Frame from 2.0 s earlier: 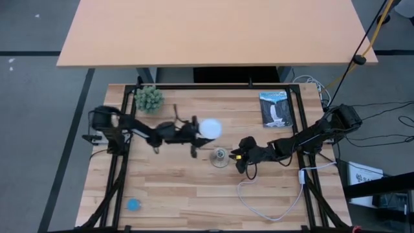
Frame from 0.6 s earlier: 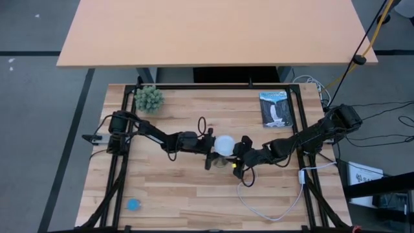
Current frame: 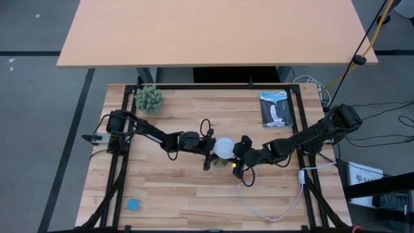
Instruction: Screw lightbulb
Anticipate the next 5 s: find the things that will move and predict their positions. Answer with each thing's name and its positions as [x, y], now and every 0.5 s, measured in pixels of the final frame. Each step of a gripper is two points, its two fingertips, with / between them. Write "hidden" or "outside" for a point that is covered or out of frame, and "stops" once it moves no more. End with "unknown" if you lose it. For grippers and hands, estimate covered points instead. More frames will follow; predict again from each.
white lightbulb: [224, 149] [224, 149] [222, 148] [220, 148] [220, 147] [219, 146] [219, 145] [219, 144] [219, 143] [219, 142] [217, 146]
robot's left gripper: [226, 149]/[226, 157] [227, 149]/[226, 156] [225, 147]/[224, 155] [224, 147]/[224, 155] [224, 149]/[223, 157] [223, 145]/[223, 152] [224, 145]/[224, 152] [224, 145]/[224, 154] [224, 145]/[224, 155] stops

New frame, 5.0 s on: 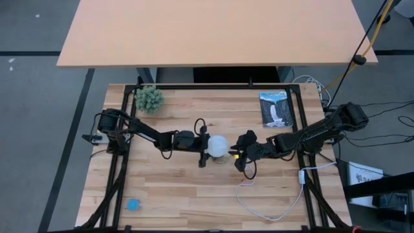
robot's right gripper: [229, 152]/[231, 148] [234, 156]/[236, 153] [226, 165]/[228, 161] [228, 158]/[229, 156] [229, 148]/[229, 148] [225, 151]/[225, 151] [226, 147]/[226, 147] [226, 153]/[226, 153] [224, 146]/[224, 146] [223, 147]/[223, 147] [221, 148]/[221, 148]

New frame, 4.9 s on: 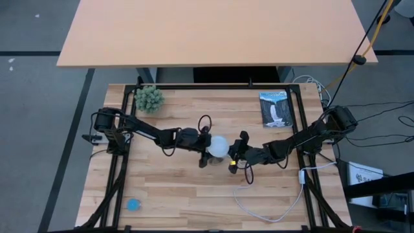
white lightbulb: [218, 147] [217, 147] [217, 148] [217, 147] [218, 146] [218, 146] [219, 146] [217, 140] [217, 139] [218, 138] [221, 139]
robot's left gripper: [221, 145]/[221, 155] [220, 146]/[220, 155] [220, 146]/[220, 156] [220, 148]/[219, 157] [220, 148]/[219, 155] [220, 146]/[218, 154] [220, 145]/[219, 153] [221, 140]/[220, 148] stops
robot's right gripper: [221, 148]/[221, 148] [221, 148]/[221, 148] [221, 148]/[221, 148] [221, 149]/[221, 149] [221, 152]/[221, 152] [220, 156]/[221, 154] [218, 158]/[221, 150] [217, 152]/[220, 143] [213, 147]/[217, 138] [214, 144]/[215, 140] [214, 146]/[215, 143]

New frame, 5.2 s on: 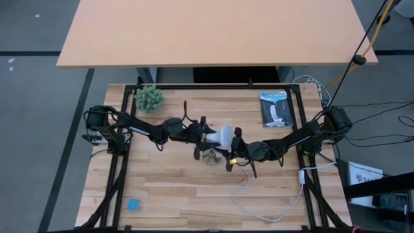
robot's left gripper: [222, 136]/[221, 144] [221, 139]/[220, 147] [218, 141]/[218, 149] [220, 140]/[220, 148] [220, 140]/[220, 148] [220, 140]/[220, 148] [220, 139]/[220, 147] [220, 139]/[220, 147] [221, 140]/[220, 152] [219, 136]/[217, 148] [205, 139]/[202, 151]
robot's right gripper: [214, 147]/[215, 142] [213, 149]/[216, 140] [222, 145]/[225, 139] [225, 149]/[227, 144] [220, 154]/[223, 146] [215, 151]/[219, 141] [214, 147]/[217, 141] [215, 147]/[216, 141] [215, 147]/[216, 141] [217, 146]/[218, 141] [218, 149]/[220, 143]

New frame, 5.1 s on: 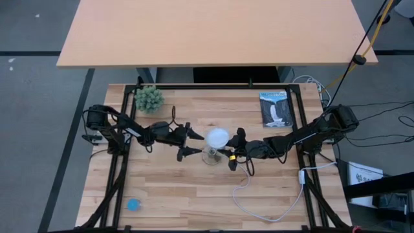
white lightbulb: [217, 139] [217, 140] [217, 142] [213, 145] [212, 144] stops
robot's left gripper: [204, 140]/[202, 151] [208, 131]/[206, 143] [207, 137]/[204, 150] [207, 139]/[205, 152] [209, 136]/[208, 149] [209, 138]/[207, 151] [209, 136]/[208, 149] [209, 139]/[207, 151] stops
robot's right gripper: [218, 149]/[220, 144] [218, 150]/[220, 145] [217, 152]/[219, 147] [211, 154]/[213, 149] [210, 151]/[212, 146] [208, 152]/[210, 147] [209, 151]/[210, 145] [209, 151]/[211, 144] [210, 151]/[212, 142] [214, 150]/[216, 142] [218, 150]/[221, 141]

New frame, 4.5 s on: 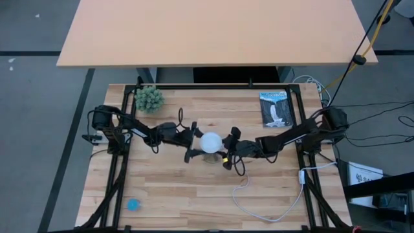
robot's left gripper: [211, 140]/[209, 153] [211, 139]/[209, 152] [214, 141]/[212, 153] [217, 141]/[214, 153] [218, 143]/[216, 156] [218, 143]/[216, 156] [216, 143]/[214, 156] [216, 143]/[214, 156] [216, 143]/[214, 156] [207, 141]/[206, 152] [202, 143]/[202, 150]
robot's right gripper: [214, 150]/[216, 142] [218, 150]/[221, 141] [217, 150]/[220, 141] [217, 150]/[220, 141] [217, 150]/[220, 142] [221, 154]/[224, 146] [217, 151]/[219, 144] [220, 151]/[222, 146] [228, 159]/[228, 159] stops

